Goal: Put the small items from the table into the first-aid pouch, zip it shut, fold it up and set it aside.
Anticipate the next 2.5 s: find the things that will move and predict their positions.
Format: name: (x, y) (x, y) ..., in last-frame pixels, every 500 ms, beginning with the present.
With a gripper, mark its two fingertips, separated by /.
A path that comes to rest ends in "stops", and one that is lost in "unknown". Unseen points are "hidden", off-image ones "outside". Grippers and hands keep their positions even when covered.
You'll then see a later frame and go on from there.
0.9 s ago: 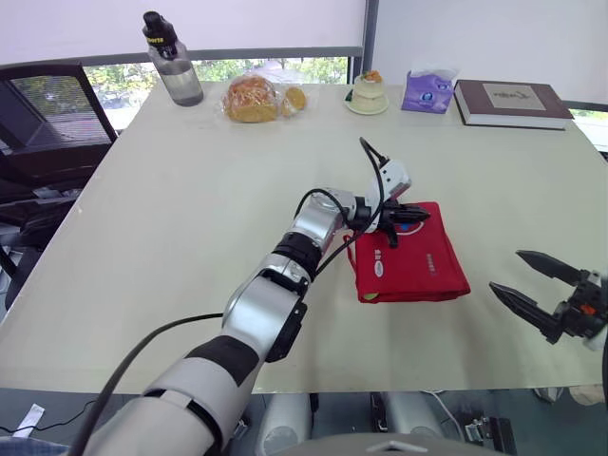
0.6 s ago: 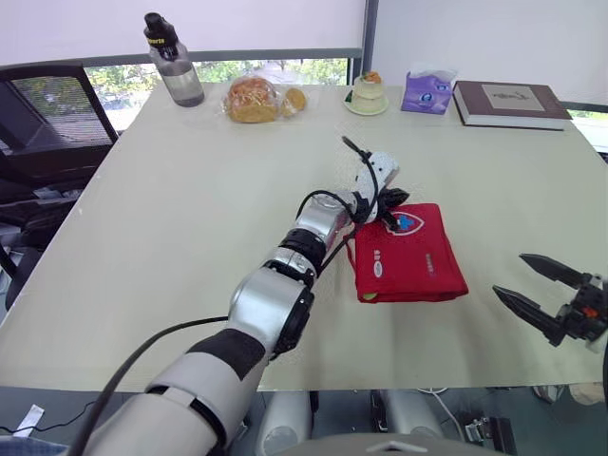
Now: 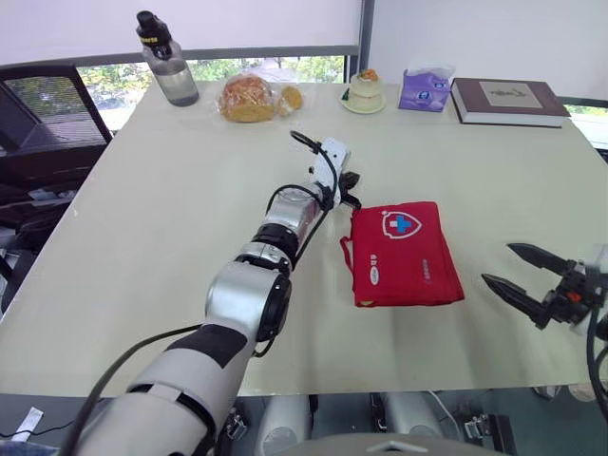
red first-aid pouch: (403, 255) (404, 256) (403, 256) (437, 225) (472, 194) (506, 163)
left gripper: (360, 176)/(355, 189) (295, 163)/(313, 198) (290, 209)/(296, 258) (296, 192)/(308, 238) (303, 174)/(319, 218) (310, 157)/(331, 198)
right gripper: (481, 275)/(506, 244) (446, 256)/(460, 236) (421, 269)/(427, 258) (442, 237)/(448, 234) (463, 205)/(468, 209) (484, 173)/(488, 184)

